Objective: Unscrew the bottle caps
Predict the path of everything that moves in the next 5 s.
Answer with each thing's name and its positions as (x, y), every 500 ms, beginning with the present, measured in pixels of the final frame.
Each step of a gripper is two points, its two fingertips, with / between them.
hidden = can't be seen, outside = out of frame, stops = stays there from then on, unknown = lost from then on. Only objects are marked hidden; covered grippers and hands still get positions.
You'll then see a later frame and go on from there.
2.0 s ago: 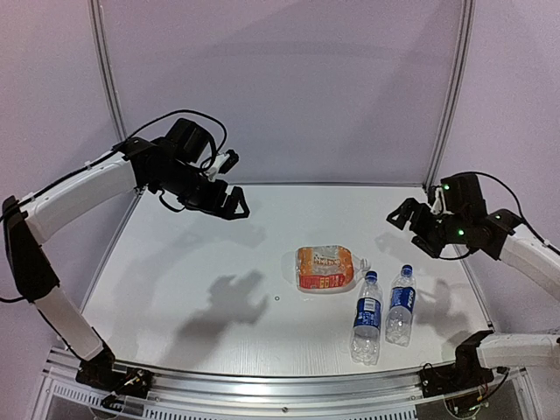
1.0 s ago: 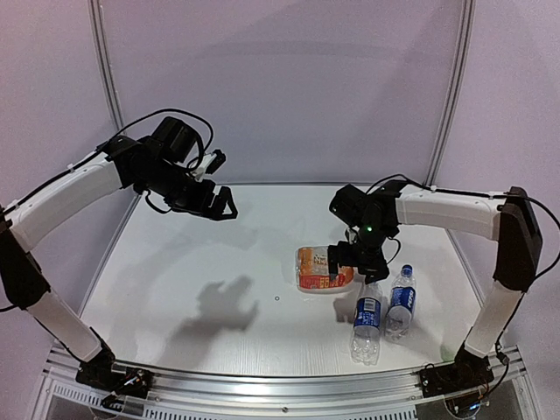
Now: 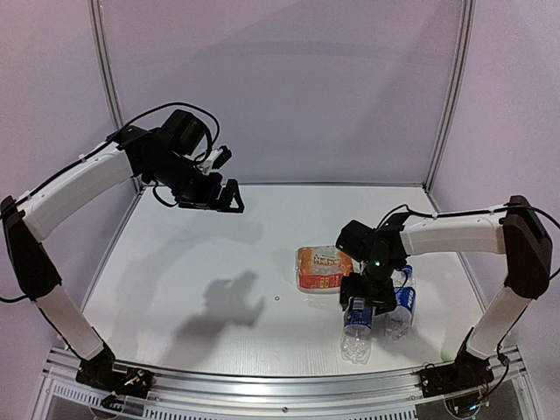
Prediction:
clear Pepsi bottle with blue label: (359, 318) (361, 317) (374, 275) (336, 232) (308, 211) (297, 206) (293, 208) (290, 207) (269, 186) (259, 172) (257, 169)
blue bottle cap: hidden hidden (374, 224) (328, 174) (301, 148) (290, 142) (287, 144) (283, 143) (252, 123) (235, 109) (231, 108)
left gripper: (243, 211)/(213, 208) (246, 208)/(213, 207) (254, 190)/(224, 193) (268, 155)/(248, 165) (279, 143)/(265, 154) (286, 142)/(274, 152) (291, 144)/(281, 154) (292, 142)/(283, 149) (265, 120)/(255, 128) (246, 105)/(237, 113) (242, 104)/(232, 112)
right gripper: (343, 310)/(376, 314) (351, 307)/(375, 309) (363, 271)/(387, 271) (323, 234)/(329, 223) (297, 211)/(303, 201) (286, 206)/(293, 196) (281, 208)/(288, 198) (278, 205)/(285, 196) (269, 177)/(273, 172) (248, 168)/(254, 161) (243, 167)/(250, 160)

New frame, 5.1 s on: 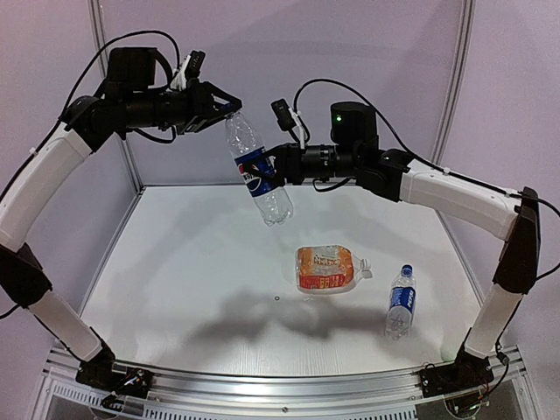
clear Pepsi bottle with blue label: (257, 169) (258, 170) (259, 170) (259, 169) (257, 163) (254, 160) (254, 161) (255, 162) (263, 168) (276, 177) (287, 185)
blue bottle cap: (231, 108) (228, 110) (229, 109) (229, 108) (226, 102) (224, 99) (223, 101) (223, 103) (233, 109) (245, 116) (256, 123)
left gripper: (242, 104)/(232, 112) (233, 91)/(220, 106) (233, 91)/(226, 102) (238, 100)/(229, 111) (238, 98)/(227, 111) (237, 89)/(224, 106) (236, 90)/(224, 105) (236, 96)/(227, 105) (234, 100)/(224, 110) (232, 104)/(220, 116) (234, 107)/(221, 122)
right gripper: (242, 167)/(250, 160) (244, 168)/(251, 161) (245, 168)/(252, 160) (246, 167)/(252, 159) (243, 161)/(250, 153) (241, 157)/(248, 150) (240, 159)/(248, 151) (240, 161)/(248, 153) (249, 168)/(257, 159) (263, 176)/(271, 167) (275, 185)/(283, 175)

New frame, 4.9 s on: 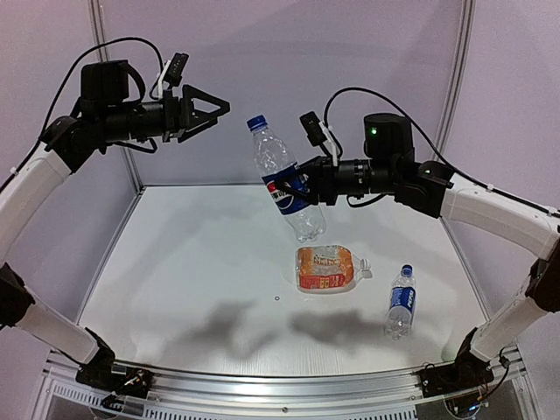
blue bottle cap: (256, 122) (256, 129) (257, 130) (258, 130) (259, 129) (260, 131) (257, 142) (257, 141) (263, 118) (263, 109) (261, 111)
left gripper: (230, 107)/(217, 122) (258, 110)/(247, 122) (267, 112)/(256, 123) (272, 114)/(262, 125) (277, 118)/(269, 127) (281, 124)/(273, 131) (274, 136)/(260, 146) (265, 135)/(251, 147) (253, 113)/(239, 125) (263, 105)/(250, 117) (274, 106)/(263, 116)
right gripper: (275, 184)/(283, 174) (279, 193)/(286, 183) (280, 194)/(287, 184) (280, 194)/(288, 184) (281, 193)/(288, 183) (282, 193)/(289, 182) (281, 195)/(291, 184) (282, 195)/(292, 183) (283, 181)/(291, 170) stops

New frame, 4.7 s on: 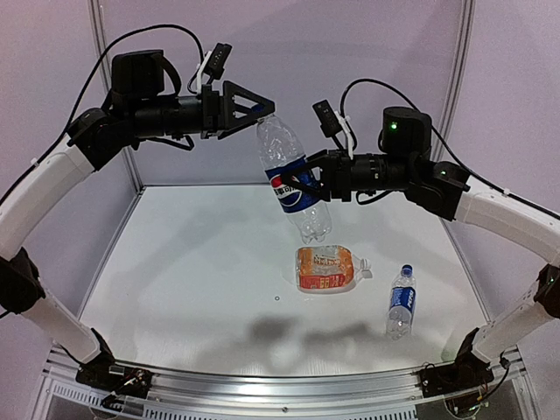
clear Pepsi bottle with blue label: (293, 178) (292, 180) (290, 182) (286, 185) (288, 196) (284, 188) (278, 181) (276, 182) (273, 184) stops
blue bottle cap: (262, 110) (260, 111) (258, 114) (252, 130) (257, 146) (256, 130) (251, 113) (249, 111) (245, 113) (243, 117) (242, 118)
left gripper: (275, 107)/(262, 118) (274, 105)/(264, 114) (273, 105)/(265, 113) (266, 124)/(253, 134) (264, 136)/(245, 149) (250, 116)/(232, 131) (245, 99)/(235, 114) (257, 99)/(247, 113) (258, 103)/(250, 114) (263, 108)/(253, 122) (261, 109)/(252, 119)
right gripper: (280, 178)/(288, 170) (279, 180)/(286, 172) (277, 182)/(285, 173) (273, 185)/(283, 177) (275, 196)/(286, 187) (272, 188)/(281, 179) (266, 181)/(274, 171) (264, 182)/(272, 172) (260, 183)/(268, 173) stops

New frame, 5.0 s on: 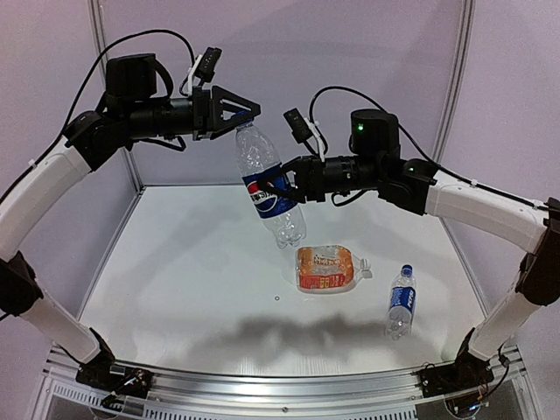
clear Pepsi bottle with blue label: (270, 186) (269, 190) (266, 190) (263, 193) (266, 204) (267, 201) (262, 191) (264, 191) (266, 193) (270, 194) (275, 191)
blue bottle cap: (242, 118) (240, 122) (235, 125) (230, 136) (233, 153) (236, 147) (233, 126) (234, 126) (236, 131) (240, 135) (248, 137)
left gripper: (261, 108)/(252, 119) (259, 112)/(251, 121) (255, 115)/(245, 124) (246, 128)/(233, 139) (246, 139)/(227, 154) (247, 125)/(226, 145) (235, 110)/(222, 125) (239, 113)/(228, 126) (247, 120)/(237, 131) (254, 127)/(241, 138) (253, 127)/(230, 143)
right gripper: (257, 185)/(265, 175) (257, 189)/(265, 180) (254, 188)/(262, 180) (250, 193)/(259, 184) (252, 204)/(263, 194) (254, 202)/(264, 192) (249, 190)/(258, 181) (250, 190)/(259, 182) (253, 192)/(261, 184) (257, 194)/(266, 185) (263, 191)/(272, 182)

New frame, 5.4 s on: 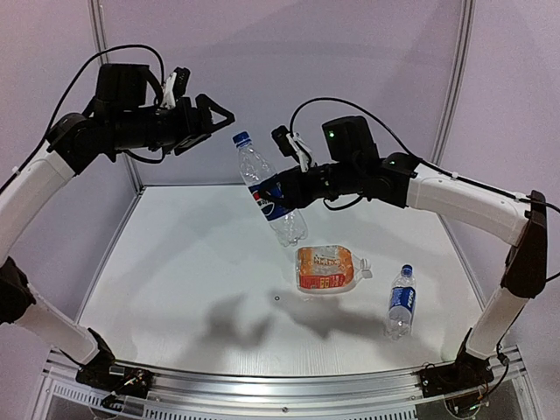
clear Pepsi bottle with blue label: (271, 192) (261, 194) (260, 192) (261, 193) (264, 195) (267, 197) (270, 199) (270, 203) (272, 203) (275, 194) (278, 187)
blue bottle cap: (241, 137) (229, 134) (229, 130) (229, 130) (230, 135) (229, 146) (231, 150) (235, 152) hidden hidden hidden
left gripper: (235, 119)/(211, 136) (247, 113)/(230, 128) (248, 115)/(232, 128) (248, 119)/(238, 129) (247, 127)/(235, 136) (242, 138)/(227, 149) (244, 140)/(225, 155) (241, 137)/(226, 153) (237, 135)/(221, 150) (233, 126)/(209, 141) (254, 133)/(229, 145)
right gripper: (258, 192)/(267, 184) (248, 194)/(256, 186) (247, 192)/(255, 184) (247, 193)/(256, 184) (251, 195)/(260, 186) (254, 199)/(265, 188) (257, 202)/(268, 190) (258, 206)/(268, 194) (259, 206)/(270, 194) (263, 197)/(274, 185) (265, 187)/(275, 177)

